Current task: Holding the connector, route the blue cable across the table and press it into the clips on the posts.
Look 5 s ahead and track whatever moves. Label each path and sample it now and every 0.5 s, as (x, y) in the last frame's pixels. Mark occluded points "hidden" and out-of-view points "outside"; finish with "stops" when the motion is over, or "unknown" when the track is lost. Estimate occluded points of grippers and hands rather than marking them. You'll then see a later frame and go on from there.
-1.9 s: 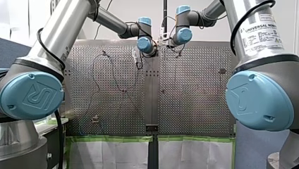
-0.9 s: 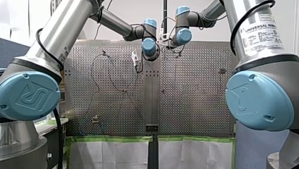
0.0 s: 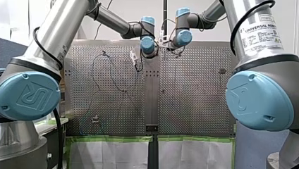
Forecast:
blue cable with connector: (114, 80) (115, 81) (115, 81) (116, 82) (117, 83) (118, 83) (120, 84) (120, 84) stops
robot's left gripper: (151, 54) (153, 57) (153, 68) (152, 82) (151, 85) (153, 92) (155, 92) (157, 92) (157, 92) (155, 91) (154, 93)
robot's right gripper: (169, 48) (167, 50) (170, 61) (171, 68) (171, 75) (173, 86) (177, 87) (180, 91) (182, 89) (185, 90) (186, 90)

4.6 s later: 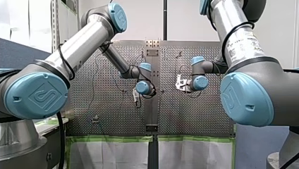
robot's left gripper: (154, 91) (154, 94) (154, 91) (161, 89) (168, 84) (173, 90) (175, 89) (176, 86) (178, 90) (174, 91) (175, 90)
robot's right gripper: (186, 89) (186, 90) (187, 90) (189, 89) (192, 89) (194, 89) stops

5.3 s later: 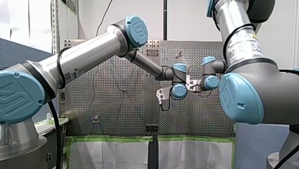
blue cable with connector: (127, 84) (127, 83) (128, 81) (129, 79) (130, 78) (131, 76) stops
robot's left gripper: (175, 91) (176, 89) (176, 86) (176, 78) (175, 72) (174, 63) (173, 57) (171, 58) (169, 60) (170, 61) (170, 63)
robot's right gripper: (194, 89) (193, 85) (192, 72) (190, 68) (190, 59) (190, 52) (190, 49) (192, 51) (195, 53) stops

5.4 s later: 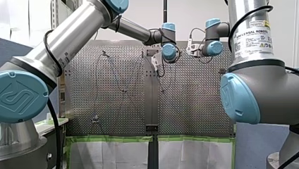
robot's left gripper: (172, 57) (165, 49) (162, 40) (165, 41) (165, 48) (162, 61) (166, 83) (164, 103) (152, 116) (143, 118) (133, 122)

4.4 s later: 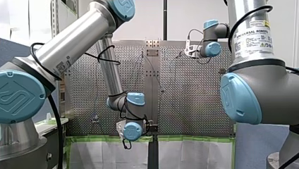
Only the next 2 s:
robot's left gripper: (144, 118) (135, 120) (129, 124) stops

